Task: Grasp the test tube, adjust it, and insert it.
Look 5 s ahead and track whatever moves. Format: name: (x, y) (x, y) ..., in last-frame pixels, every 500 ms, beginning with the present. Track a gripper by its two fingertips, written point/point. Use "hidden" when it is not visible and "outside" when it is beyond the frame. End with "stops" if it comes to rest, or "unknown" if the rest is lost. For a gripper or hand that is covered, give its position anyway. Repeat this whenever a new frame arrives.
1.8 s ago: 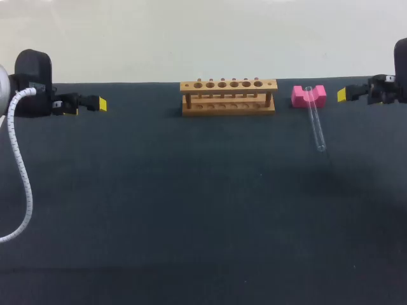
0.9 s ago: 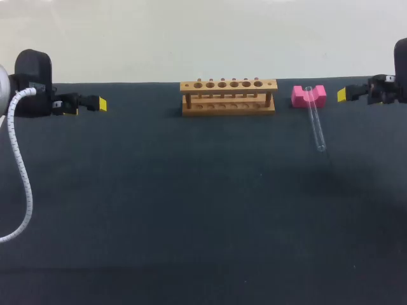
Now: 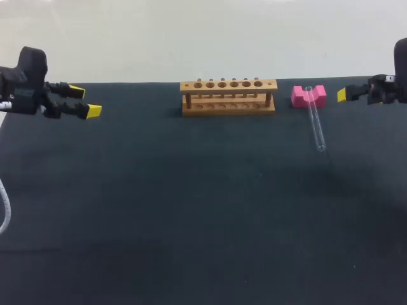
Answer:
robot's left gripper: (83, 96)/(99, 112) (100, 86)/(108, 109) (127, 82)/(133, 105) (146, 80)/(149, 103) (146, 80)/(149, 103) (145, 81)/(149, 105) (144, 81)/(149, 105) (145, 83)/(148, 103) (146, 91)/(147, 94) (145, 85)/(148, 101) (144, 81)/(149, 105)
robot's right gripper: (340, 99)/(369, 102) (340, 99)/(369, 102) (340, 99)/(369, 102) (340, 99)/(369, 102) (340, 99)/(369, 102) (340, 99)/(369, 102) (329, 94)/(362, 95) (317, 88)/(352, 90) (307, 88)/(343, 88) (301, 86)/(338, 85) (292, 85)/(329, 84)

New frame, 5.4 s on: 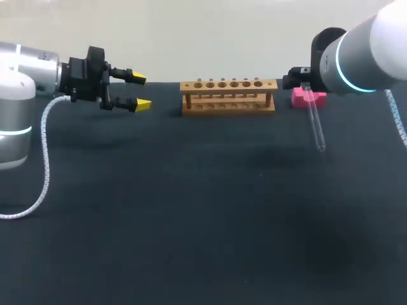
robot's right gripper: (290, 87)/(327, 88) (290, 87)/(327, 89) (296, 95)/(333, 98) (299, 105)/(335, 107) (298, 109)/(333, 110) (294, 115)/(329, 117) (295, 118)/(328, 119) (302, 119)/(320, 120) (305, 121)/(321, 122) (308, 122)/(324, 123) (313, 122)/(321, 123)

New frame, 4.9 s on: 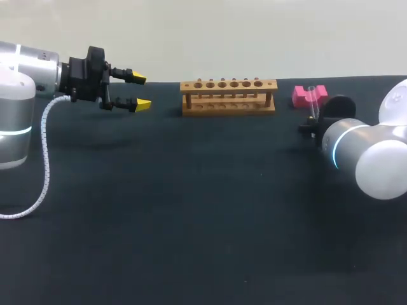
clear glass test tube: (317, 118) (316, 118) (318, 111) (322, 106) (304, 104) (281, 104) (258, 104) (245, 102) stops
robot's right gripper: (313, 122)/(321, 123) (312, 122)/(320, 122) (314, 114)/(322, 115) (318, 107)/(326, 108) (300, 105)/(309, 106) (274, 105)/(283, 105) (251, 104)/(259, 104) (242, 102)/(251, 103) (242, 104)/(250, 104) (242, 108)/(250, 108) (240, 109)/(248, 109)

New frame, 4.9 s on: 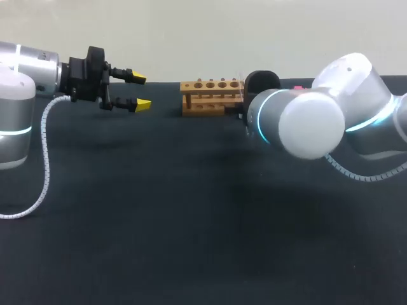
clear glass test tube: (245, 102) (246, 102) (245, 104) (246, 106) (247, 108) (247, 109) (255, 103) (263, 97) (264, 96) (264, 96) (259, 98)
robot's right gripper: (241, 108)/(249, 109) (241, 108)/(249, 108) (240, 113)/(248, 113) (242, 115)/(250, 116) (242, 116)/(250, 117) (243, 118)/(251, 118) (244, 107)/(252, 108) (257, 105)/(265, 105) (258, 104)/(267, 104) (258, 104)/(266, 104) (253, 108)/(261, 108)

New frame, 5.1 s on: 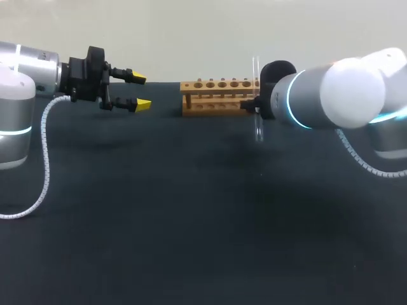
clear glass test tube: (258, 98) (252, 100) (251, 102) (249, 104) (247, 105) (249, 105) (256, 99) (268, 94) (276, 92) (284, 91) (284, 91)
robot's right gripper: (252, 108)/(260, 108) (247, 110)/(254, 110) (245, 112)/(253, 112) (244, 114)/(251, 114) (242, 116)/(250, 116) (243, 117)/(250, 117) (248, 108)/(256, 108) (267, 103)/(275, 103) (276, 100)/(284, 102) stops

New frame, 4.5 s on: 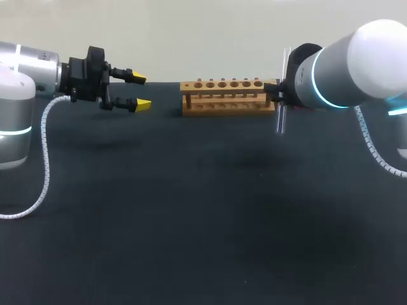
clear glass test tube: (284, 91) (284, 91) (284, 91) (284, 87) (281, 76) (277, 64) (270, 52) (256, 43) (250, 43) (250, 45) (252, 49)
robot's right gripper: (277, 100)/(285, 101) (277, 100)/(285, 101) (277, 100)/(286, 102) (277, 101)/(286, 102) (273, 78)/(282, 79) (272, 63)/(281, 63) (265, 51)/(274, 51) (251, 42)/(260, 43) (243, 45)/(252, 45) (245, 48)/(254, 49) (247, 51)/(256, 51)

